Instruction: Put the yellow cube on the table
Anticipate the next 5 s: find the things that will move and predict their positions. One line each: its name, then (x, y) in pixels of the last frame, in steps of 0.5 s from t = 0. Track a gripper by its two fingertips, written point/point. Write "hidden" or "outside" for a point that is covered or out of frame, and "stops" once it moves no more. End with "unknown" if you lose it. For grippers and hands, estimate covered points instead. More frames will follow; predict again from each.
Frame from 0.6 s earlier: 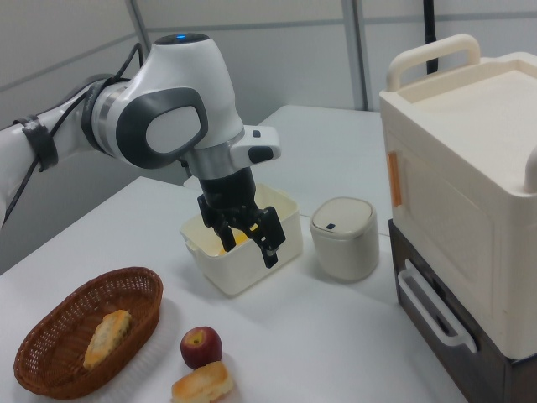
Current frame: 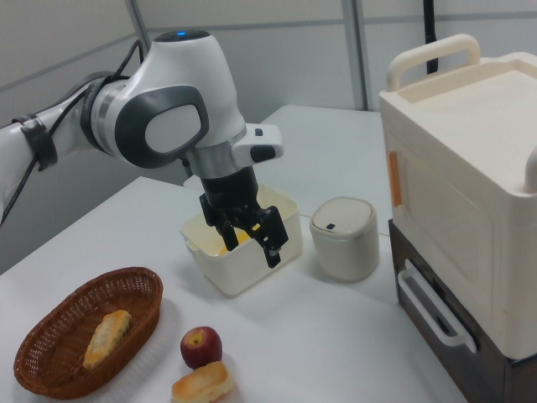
gripper: (274, 264)/(236, 249) (275, 264)/(236, 250) (275, 264)/(236, 250) (275, 264)/(236, 250) (275, 264)/(235, 250) (276, 263)/(236, 249) (286, 283)/(240, 268) (316, 343)/(263, 324) outside/(292, 399) outside outside

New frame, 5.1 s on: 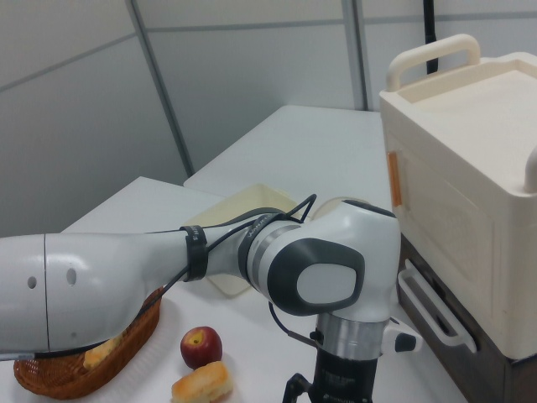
yellow cube: hidden hidden hidden hidden hidden hidden hidden hidden (312, 401) (318, 379) (323, 357)
gripper: outside outside outside outside outside outside outside outside outside/(297, 401) (334, 353)/(308, 343) (324, 333)/(290, 319)

